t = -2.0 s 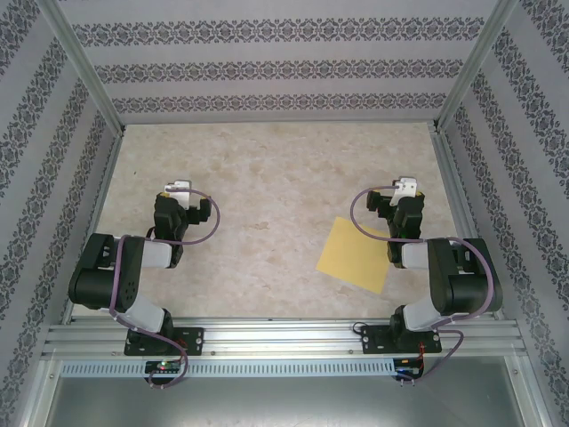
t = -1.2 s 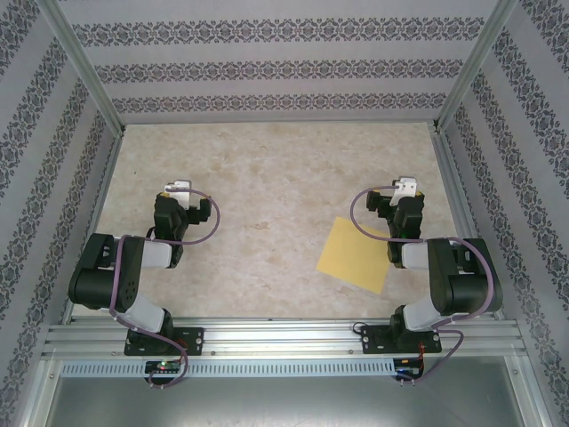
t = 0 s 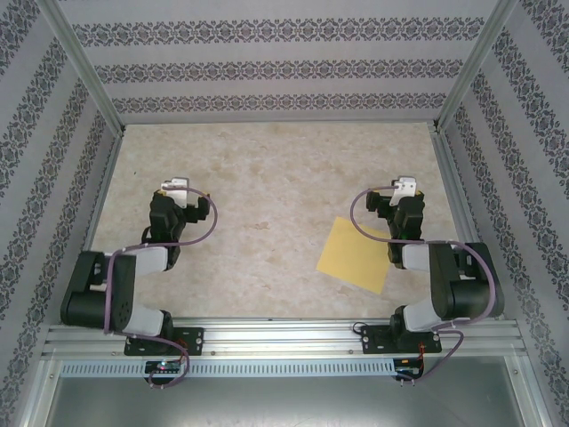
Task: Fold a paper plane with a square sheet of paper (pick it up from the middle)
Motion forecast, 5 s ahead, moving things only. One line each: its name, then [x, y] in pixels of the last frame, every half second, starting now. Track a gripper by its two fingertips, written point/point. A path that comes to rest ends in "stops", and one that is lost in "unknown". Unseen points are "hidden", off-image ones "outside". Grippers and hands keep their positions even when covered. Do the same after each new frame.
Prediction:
yellow square sheet of paper: [357, 254] [357, 254] [357, 254] [354, 253] [342, 248] [312, 237] [312, 237] [308, 235] [303, 233] stops
robot's left gripper: [171, 191]/[202, 193] [163, 180]/[193, 172] [183, 205]/[206, 194] [198, 220]/[218, 209] [201, 228]/[221, 215] [212, 240]/[232, 228] [228, 241]/[249, 233] [230, 239]/[254, 234] [233, 238]/[256, 233] stops
robot's right gripper: [374, 187]/[405, 189] [380, 175]/[406, 188] [327, 227]/[352, 238] [320, 228]/[345, 239] [308, 230]/[331, 238] [271, 223]/[294, 228] [300, 217]/[324, 224] [288, 225]/[312, 227] [287, 213]/[318, 213] [288, 228]/[318, 227] [285, 230]/[315, 230]

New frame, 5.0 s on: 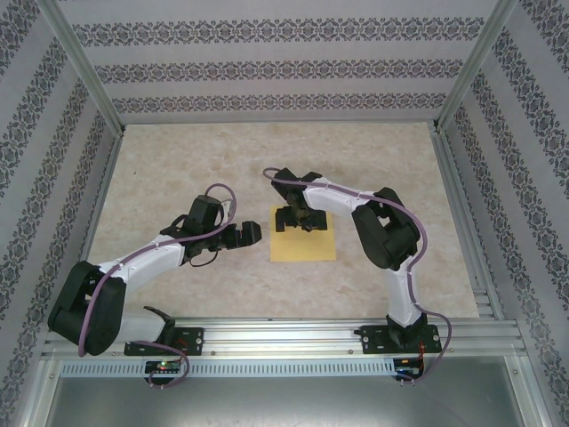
yellow square sheet of paper: [302, 233] [302, 233] [302, 233] [300, 232] [299, 230] [285, 230] [275, 231] [281, 235] stops
robot's right gripper: [285, 230]/[315, 230] [285, 230]/[314, 230] [285, 230]/[312, 230] [286, 230]/[309, 230] [289, 226]/[303, 227] [264, 207]/[274, 213] [276, 226]/[289, 235] [287, 230]/[302, 238] [280, 224]/[292, 228] [281, 229]/[295, 231] [282, 229]/[299, 232]

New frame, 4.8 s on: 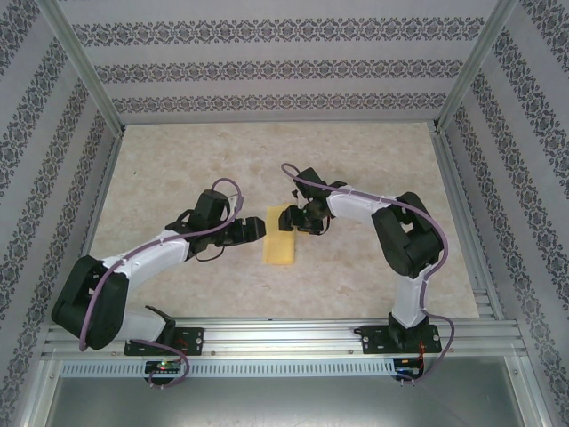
robot's left gripper: [247, 236]/[265, 231] [246, 235]/[265, 230] [247, 236]/[265, 231] [247, 236]/[264, 231] [252, 233]/[262, 229] [261, 230]/[261, 230] [269, 232]/[269, 232] stops
robot's right gripper: [283, 229]/[299, 232] [280, 228]/[298, 232] [280, 229]/[299, 232] [280, 229]/[300, 232] [279, 229]/[300, 232] [280, 229]/[300, 233] [280, 229]/[300, 233] [279, 229]/[300, 233] [290, 211]/[305, 216] [278, 220]/[280, 221] [282, 230]/[284, 231]

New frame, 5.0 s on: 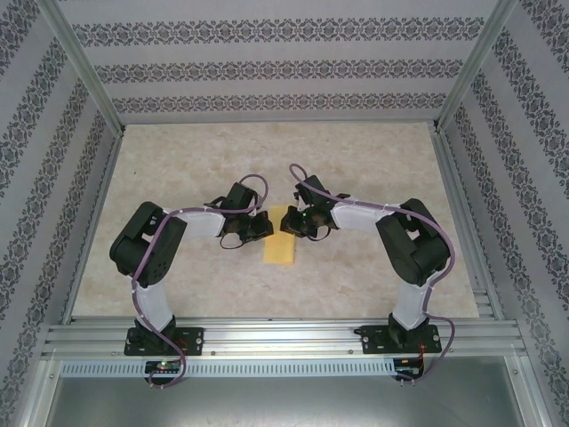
robot's right gripper: [282, 230]/[284, 231] [287, 236]/[290, 237] [282, 234]/[285, 235] [285, 241]/[288, 243] [284, 249]/[287, 251] [283, 253]/[286, 254] [285, 257]/[288, 258] [286, 256]/[290, 258] [284, 224]/[288, 226] [291, 229]/[295, 231] [289, 217]/[294, 219]

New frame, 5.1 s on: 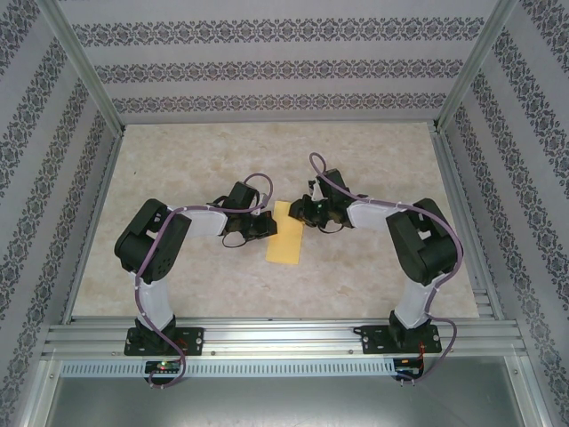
robot's left gripper: [276, 233]/[276, 233] [276, 233]/[276, 233] [276, 233]/[276, 233] [276, 233]/[276, 233] [276, 233]/[276, 233] [276, 233]/[276, 233] [276, 233]/[276, 233] [276, 233]/[276, 233] [268, 231]/[275, 229] [254, 240]/[265, 236] [257, 245]/[268, 240]
robot's right gripper: [289, 215]/[293, 217] [293, 219]/[298, 222] [295, 212]/[300, 215] [293, 206]/[297, 209] [294, 207]/[299, 210] [296, 205]/[301, 208] [295, 201]/[300, 204] [296, 203]/[301, 207] [293, 209]/[302, 213] [290, 235]/[298, 239] [291, 239]/[299, 242]

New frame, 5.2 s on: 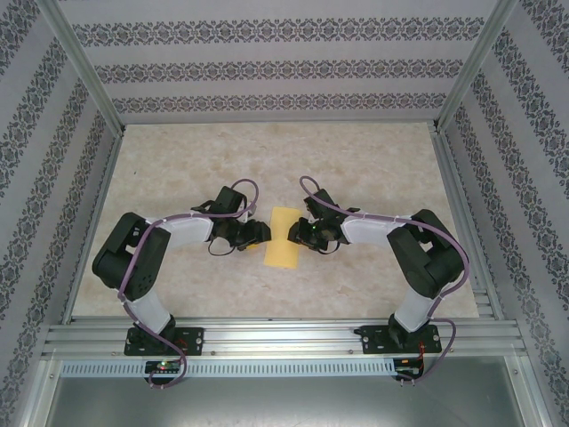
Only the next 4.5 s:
robot's left gripper: [259, 244]/[270, 240] [265, 244]/[275, 239] [270, 242]/[278, 238] [276, 235]/[281, 233] [278, 232]/[282, 230] [278, 232]/[282, 230] [278, 232]/[282, 229] [274, 233]/[281, 229] [256, 228]/[268, 222] [261, 237]/[270, 234]
robot's right gripper: [291, 239]/[299, 243] [291, 240]/[299, 243] [290, 240]/[299, 243] [295, 236]/[306, 241] [271, 259]/[289, 252] [259, 260]/[276, 249] [269, 257]/[280, 250] [278, 250]/[278, 250] [281, 245]/[281, 245] [287, 241]/[287, 241]

